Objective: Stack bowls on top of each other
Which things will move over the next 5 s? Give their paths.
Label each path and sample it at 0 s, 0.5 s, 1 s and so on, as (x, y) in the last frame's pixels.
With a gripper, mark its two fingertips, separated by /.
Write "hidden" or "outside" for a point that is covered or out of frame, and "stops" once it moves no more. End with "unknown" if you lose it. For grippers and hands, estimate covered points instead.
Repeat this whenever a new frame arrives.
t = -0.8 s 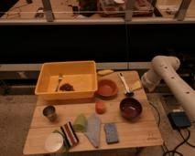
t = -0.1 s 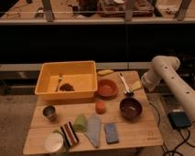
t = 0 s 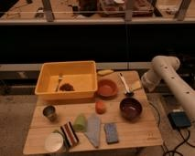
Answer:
dark purple bowl: (131, 108) (131, 108) (131, 108) (131, 108) (131, 108) (131, 108) (131, 108) (131, 108) (130, 107) (130, 107) (130, 103)
robot's right gripper: (148, 91)/(131, 92) (148, 90)/(131, 92) (148, 90)/(131, 92) (148, 91)/(131, 93) (149, 98)/(133, 101) (147, 103)/(131, 105) (146, 105)/(131, 106) (141, 107)/(134, 107) (139, 107)/(136, 107) (138, 107)/(136, 107) (138, 105)/(136, 105)

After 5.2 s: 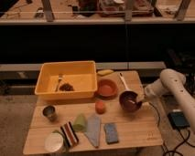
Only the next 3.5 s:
dark purple bowl: (130, 101) (128, 87) (120, 79) (115, 79) (114, 78) (112, 80) (111, 81) (109, 83)
robot's right gripper: (138, 102)/(136, 102) (136, 88)/(134, 88) (127, 80)/(125, 80) (124, 82)/(122, 81) (123, 83)/(121, 81) (121, 84)/(119, 83) (119, 86)/(116, 84) (122, 89)/(111, 83)

